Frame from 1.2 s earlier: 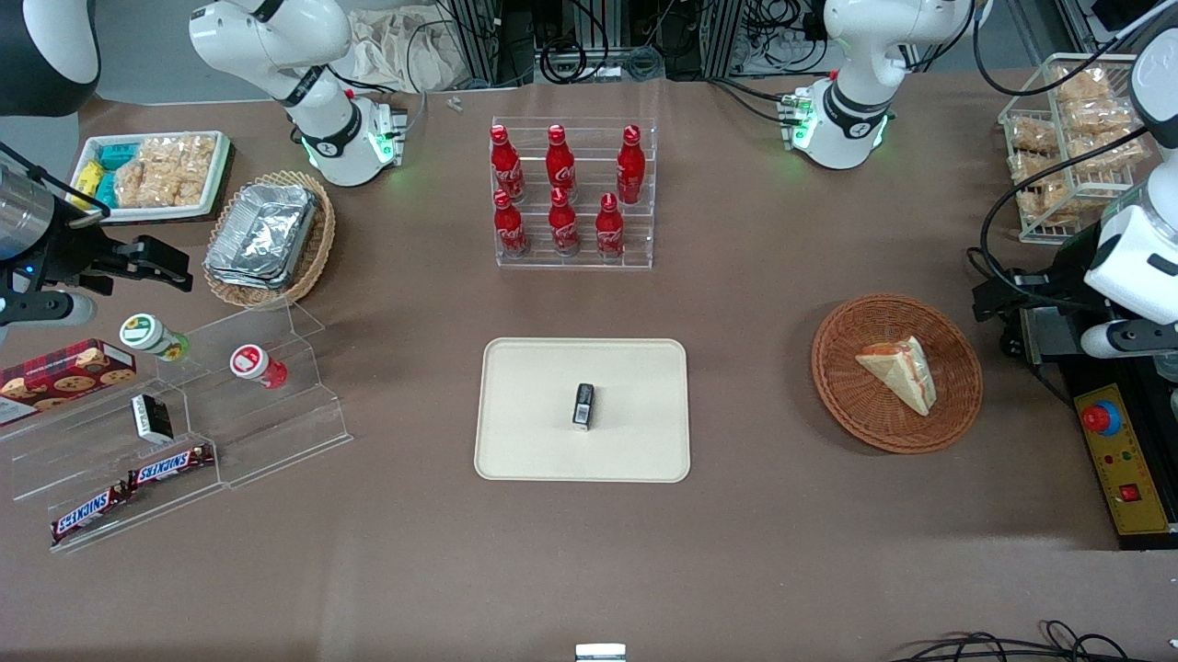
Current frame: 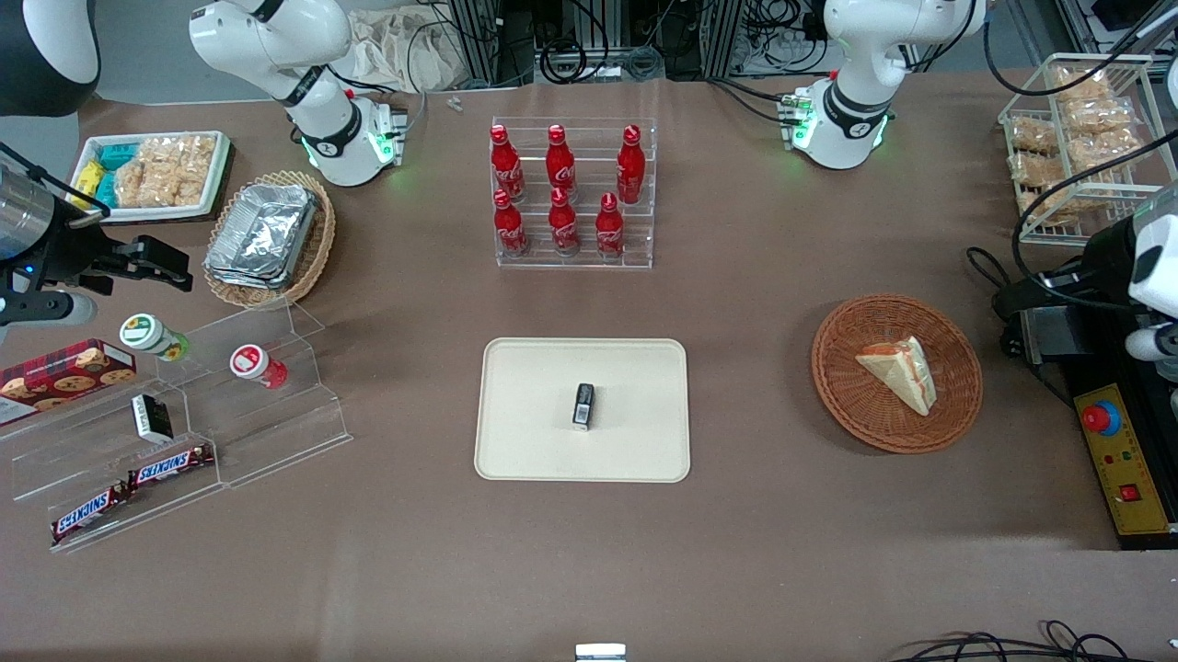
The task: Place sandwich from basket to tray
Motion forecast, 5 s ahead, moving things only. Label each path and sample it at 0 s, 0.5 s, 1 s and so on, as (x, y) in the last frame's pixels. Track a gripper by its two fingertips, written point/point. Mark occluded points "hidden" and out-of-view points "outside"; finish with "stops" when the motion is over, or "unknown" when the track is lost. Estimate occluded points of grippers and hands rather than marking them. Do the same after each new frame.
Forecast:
triangular wrapped sandwich: (902, 371) (902, 371) (902, 371) (902, 371) (902, 371) (917, 359) (887, 339) (758, 362) (676, 396) (666, 401) (666, 401)
gripper: (1006, 321)/(1074, 301) (993, 334)/(1042, 297) (944, 368)/(977, 327) (913, 376)/(942, 339) (901, 382)/(924, 351) (921, 361)/(931, 348) (909, 329)/(921, 324) (746, 343)/(758, 343) (667, 380)/(678, 381) (659, 396)/(684, 396) (662, 405)/(717, 398)

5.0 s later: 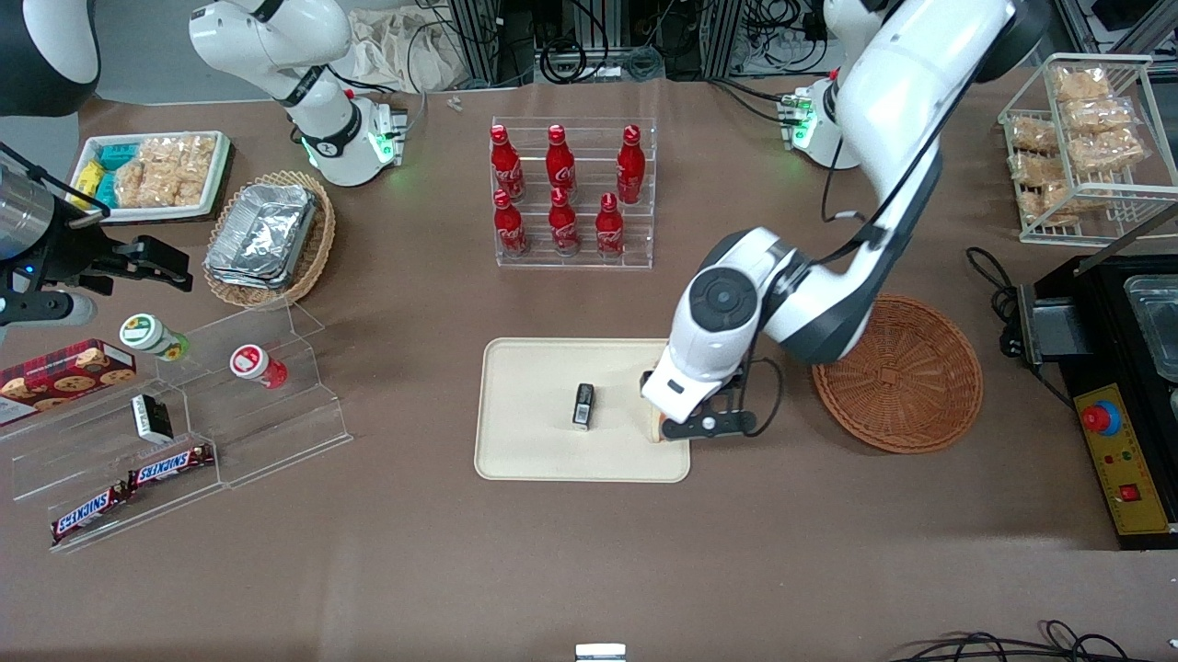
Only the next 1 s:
gripper: (662, 405)/(717, 398) (738, 384)/(802, 378) (864, 317)/(936, 319)

